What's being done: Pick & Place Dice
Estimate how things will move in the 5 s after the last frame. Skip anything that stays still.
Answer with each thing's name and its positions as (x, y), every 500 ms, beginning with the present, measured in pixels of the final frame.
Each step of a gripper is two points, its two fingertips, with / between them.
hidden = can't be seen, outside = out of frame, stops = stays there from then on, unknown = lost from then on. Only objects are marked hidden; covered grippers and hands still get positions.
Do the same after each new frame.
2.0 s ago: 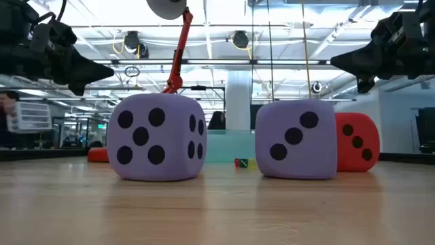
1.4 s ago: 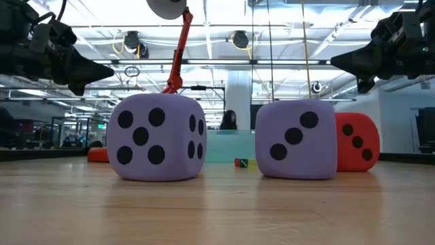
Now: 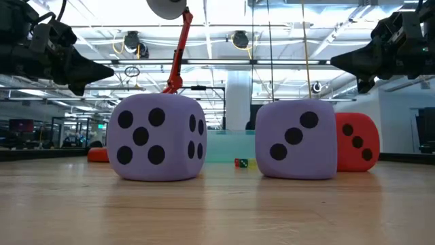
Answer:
robot's right gripper: (327, 84)/(327, 84) (327, 84)/(327, 84) (327, 84)/(327, 84) (327, 84)/(327, 84) (327, 84)/(327, 84) (327, 79)/(327, 79) (316, 50)/(315, 53) (312, 69)/(303, 74) (330, 59)/(308, 78) (335, 94)/(312, 103) (337, 117)/(311, 119)

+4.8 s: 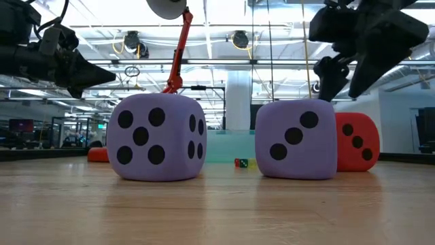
large red die: (350, 142) (350, 142) (350, 142) (349, 142) (322, 110) (294, 77) (284, 100) (274, 122) (264, 140) (271, 143) (271, 143)
robot's right gripper: (336, 111)/(312, 115) (337, 133)/(311, 130) (339, 142)/(312, 137) (350, 160)/(321, 153) (336, 123)/(314, 124) (287, 66)/(280, 72) (267, 108)/(268, 104) (264, 114)/(265, 111) (274, 121)/(274, 116) (268, 81)/(271, 82) (293, 28)/(293, 29)

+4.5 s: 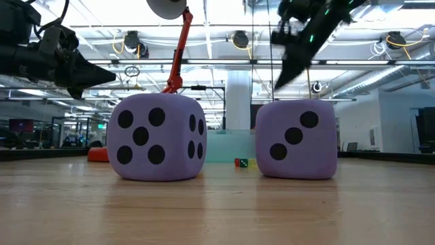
robot's right gripper: (268, 81)/(271, 82) (293, 28)/(293, 29) (305, 73)/(304, 73) (306, 77)/(306, 77) (309, 53)/(308, 54) (296, 54)/(296, 54) (291, 31)/(283, 44) (296, 18)/(271, 48) (293, 69)/(267, 77) (313, 74)/(256, 72) (313, 113)/(253, 105)

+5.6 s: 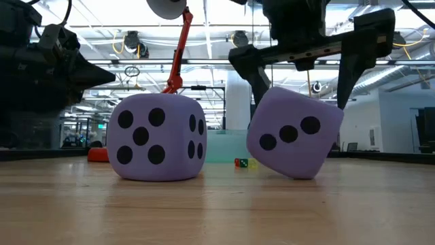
large purple die: (294, 133) (290, 133) (298, 135) (320, 138) (320, 138) (320, 138) (320, 138) (326, 138) (326, 138) (335, 134) (316, 138)
robot's right gripper: (314, 138)/(251, 134) (319, 153)/(257, 152) (303, 142)/(251, 147) (301, 68)/(249, 109) (288, 73)/(247, 90) (313, 105)/(274, 107) (317, 116)/(273, 115) (291, 72)/(265, 92) (310, 102)/(281, 110) (313, 130)/(286, 133) (300, 104)/(281, 113)

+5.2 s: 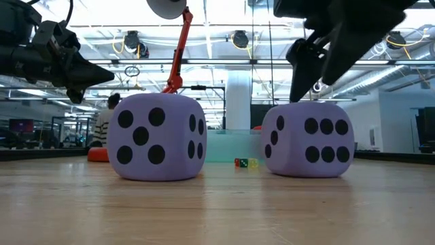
large purple die: (308, 140) (308, 140) (304, 135) (302, 134) (301, 134) (304, 135) (313, 137) (322, 138) (324, 138) (317, 138) (306, 138)
robot's right gripper: (303, 105)/(282, 112) (302, 113)/(276, 113) (301, 130)/(277, 130) (301, 113)/(268, 112) (314, 124)/(270, 122) (323, 151)/(273, 142) (342, 175)/(286, 146) (332, 133)/(278, 111) (334, 111)/(269, 100) (336, 127)/(278, 123) (329, 131)/(279, 131)

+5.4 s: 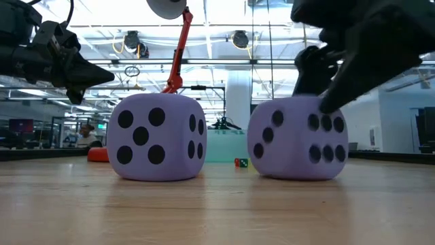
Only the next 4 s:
large purple die: (298, 138) (296, 139) (296, 139) (296, 139) (296, 139) (296, 139) (299, 139) (293, 121) (257, 67)
robot's right gripper: (301, 129)/(281, 122) (296, 137)/(282, 124) (291, 118)/(266, 97) (283, 87)/(255, 84) (284, 92)/(257, 93) (301, 103)/(257, 110) (299, 150)/(259, 143) (296, 176)/(258, 167) (233, 37)/(232, 47)

